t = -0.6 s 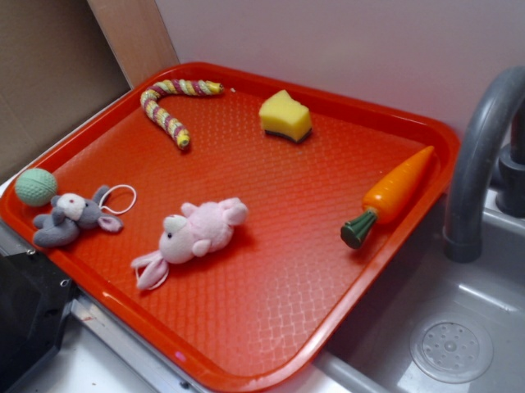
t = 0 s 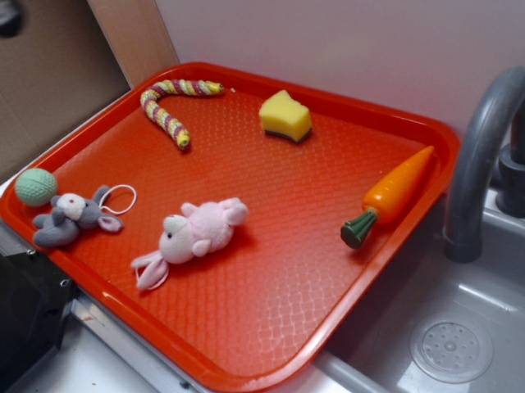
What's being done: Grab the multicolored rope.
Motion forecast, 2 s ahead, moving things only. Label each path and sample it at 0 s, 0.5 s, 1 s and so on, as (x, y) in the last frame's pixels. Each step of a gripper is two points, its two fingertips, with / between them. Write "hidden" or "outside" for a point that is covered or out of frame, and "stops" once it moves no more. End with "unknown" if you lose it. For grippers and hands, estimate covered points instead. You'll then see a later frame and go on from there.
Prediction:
black robot gripper: (0, 33)/(10, 33) (50, 50)/(113, 48) (123, 84)/(182, 75) (135, 116)/(183, 105) (144, 120)/(178, 111)

